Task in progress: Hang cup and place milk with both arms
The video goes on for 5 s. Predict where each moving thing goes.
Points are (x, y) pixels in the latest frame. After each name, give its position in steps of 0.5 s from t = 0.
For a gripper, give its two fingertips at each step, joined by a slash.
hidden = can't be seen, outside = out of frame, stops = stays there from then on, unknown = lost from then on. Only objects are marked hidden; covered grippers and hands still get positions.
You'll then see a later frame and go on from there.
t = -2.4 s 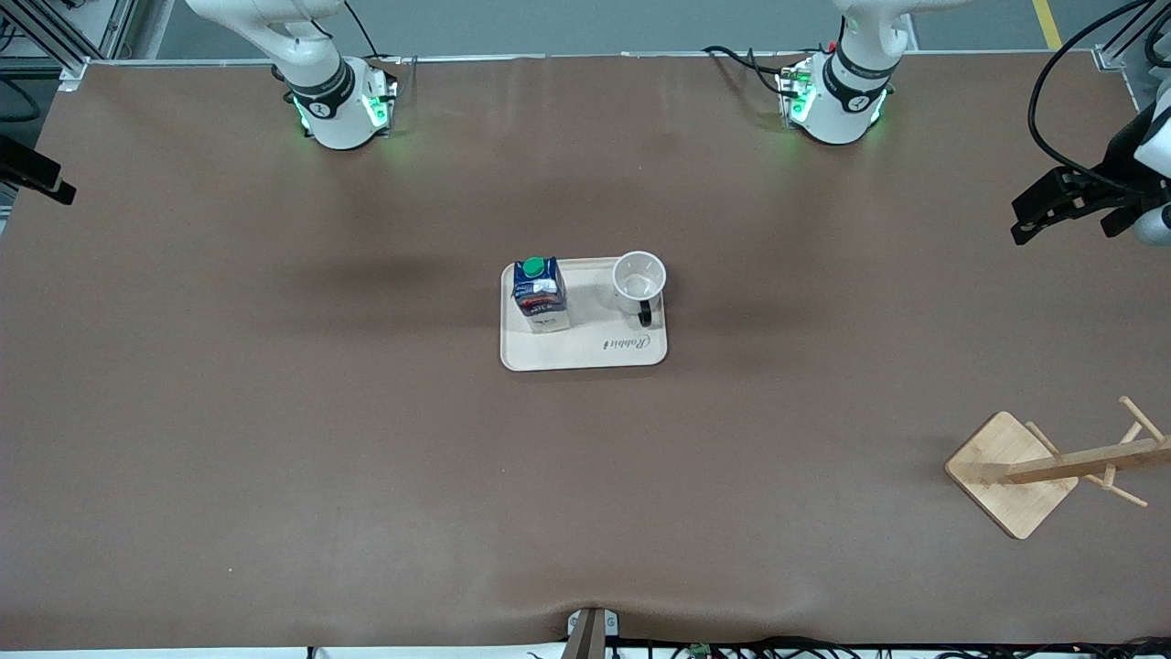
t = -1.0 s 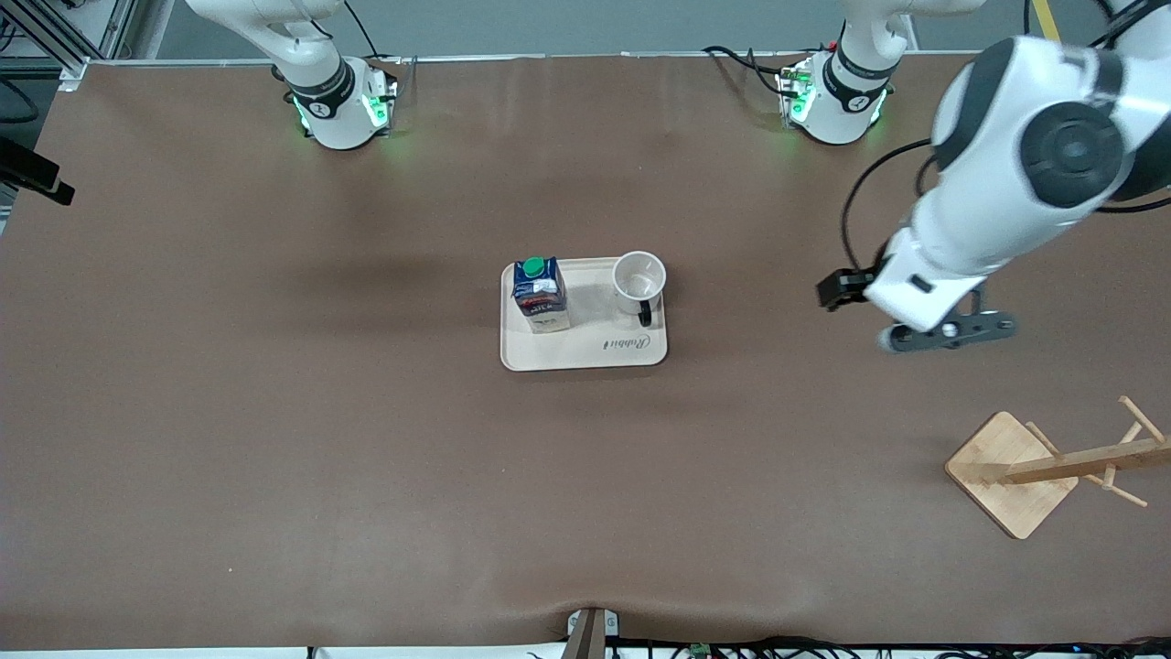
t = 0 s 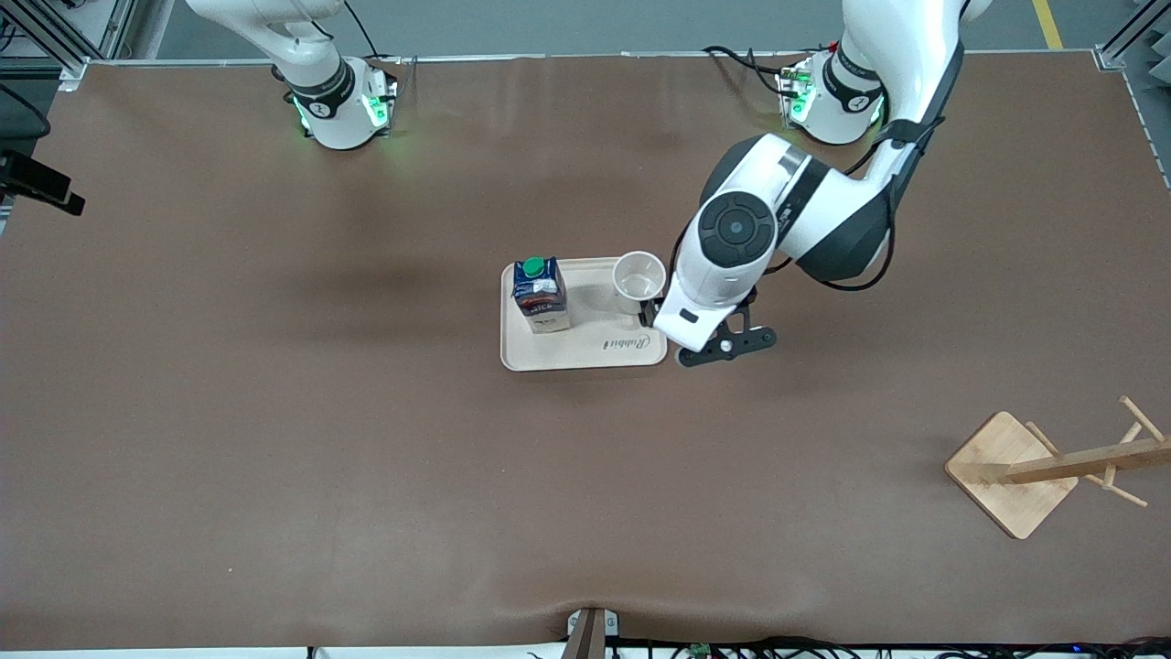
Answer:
white smiley cup: (639, 284) (639, 284) (639, 284) hidden hidden hidden (639, 284) (640, 288) (697, 297) (810, 310) (951, 306)
robot's left gripper: (667, 320)/(722, 305) (643, 322)/(696, 312) (631, 336)/(682, 327) (605, 325)/(654, 320) (618, 314)/(669, 308) (649, 278)/(700, 276) (645, 282)/(681, 281) (655, 286)/(658, 286) (679, 291)/(682, 291) (806, 310)/(809, 310) (985, 305)/(989, 305)
robot's right gripper: (3, 199)/(79, 208) (18, 216)/(92, 223) (47, 238)/(118, 242) (69, 244)/(141, 244) (90, 268)/(158, 267) (125, 274)/(188, 274) (175, 267)/(238, 272) (253, 257)/(314, 260) (355, 261)/(416, 262) (451, 275)/(508, 278) (503, 281)/(558, 285)

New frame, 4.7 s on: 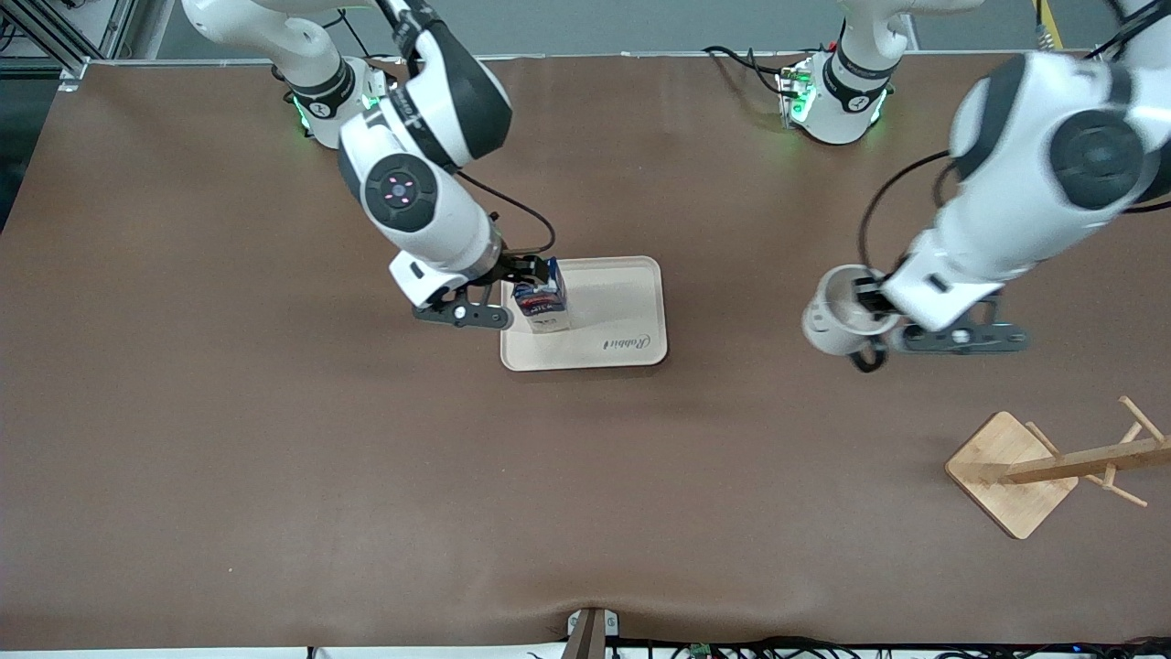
blue and white milk carton: (540, 293) (540, 293) (537, 291) (500, 288) (407, 288) (331, 284) (254, 280) (232, 283) (222, 292) (223, 298) (238, 297)
white smiley cup: (849, 315) (987, 315) (1066, 343) (1085, 364) (1094, 371) (1093, 400) (1092, 428) (1096, 422) stops
robot's left gripper: (873, 313)/(876, 313) (1038, 307)/(1042, 307) (1097, 352)/(1101, 353) (1114, 372)/(1118, 372) (1133, 369)/(1137, 370) (1152, 389)/(1157, 390) (1139, 395)/outside (1070, 358)/(1140, 356) (1002, 326)/(1069, 312) (1014, 317)/(1086, 310) (1018, 262)/(1096, 255)
robot's right gripper: (477, 276)/(533, 281) (512, 283)/(566, 287) (522, 285)/(561, 286) (473, 281)/(514, 287) (352, 276)/(391, 288) (228, 273)/(266, 282) (185, 273)/(222, 282) (171, 275)/(207, 283) (162, 285)/(197, 293) (166, 291)/(198, 299) (188, 288)/(219, 296)

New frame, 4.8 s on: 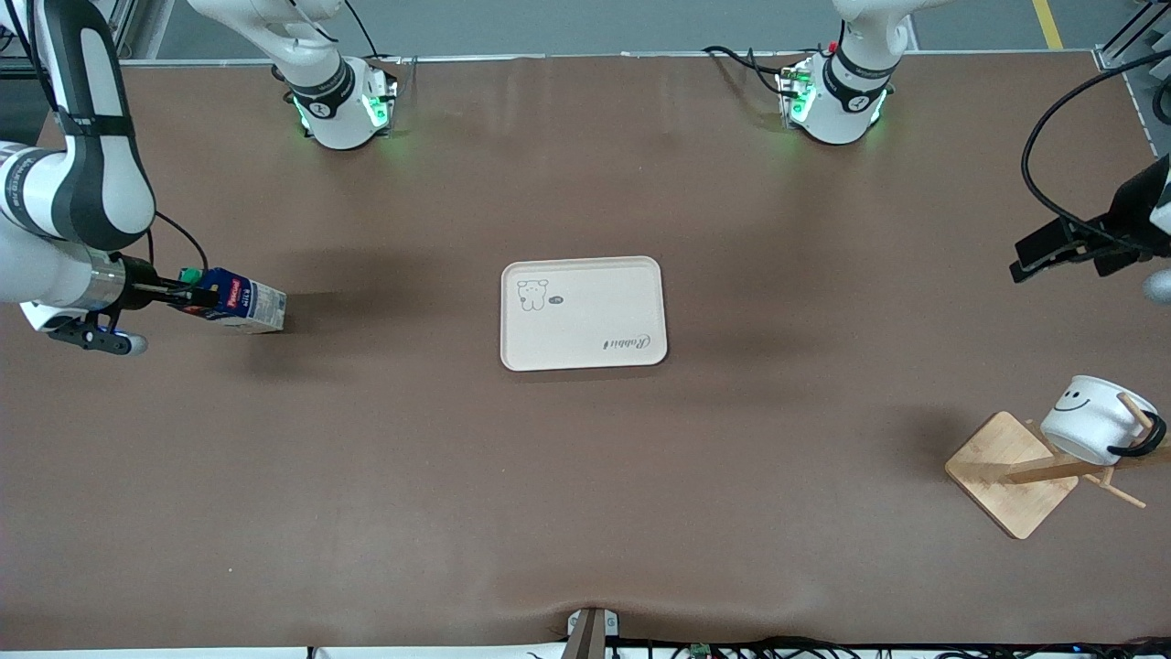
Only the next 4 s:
robot's left gripper: (1017, 275)/(1094, 269) (997, 243)/(1076, 237) (1011, 227)/(1091, 220) (1011, 221)/(1090, 214) (1012, 211)/(1091, 203) (1022, 208)/(1101, 200) (1028, 204)/(1107, 197) (1035, 187)/(1113, 181) (1022, 184)/(1100, 178)
robot's right gripper: (183, 291)/(214, 299) (190, 287)/(221, 295) (180, 284)/(227, 295) (178, 282)/(226, 293) (144, 276)/(196, 287) (74, 258)/(135, 270) (9, 225)/(87, 232) outside/(58, 180) outside/(46, 181)

